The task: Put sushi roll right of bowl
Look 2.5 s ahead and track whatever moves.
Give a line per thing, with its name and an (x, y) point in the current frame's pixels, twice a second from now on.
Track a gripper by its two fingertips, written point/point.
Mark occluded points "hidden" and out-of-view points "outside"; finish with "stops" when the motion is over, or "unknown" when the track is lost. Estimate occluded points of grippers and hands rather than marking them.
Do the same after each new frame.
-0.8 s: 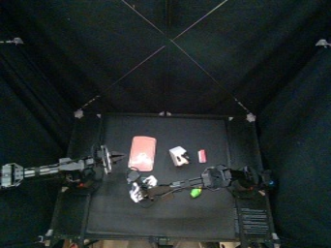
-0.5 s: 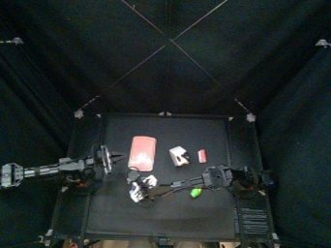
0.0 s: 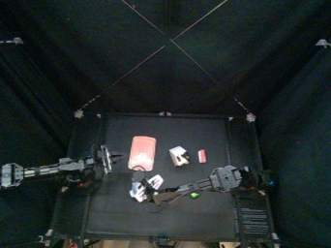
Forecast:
robot's right gripper: (139, 188)/(146, 181) (153, 183)/(162, 178) (164, 182)/(172, 179) (168, 186)/(177, 184) (171, 186)/(179, 185) (171, 187)/(180, 187)

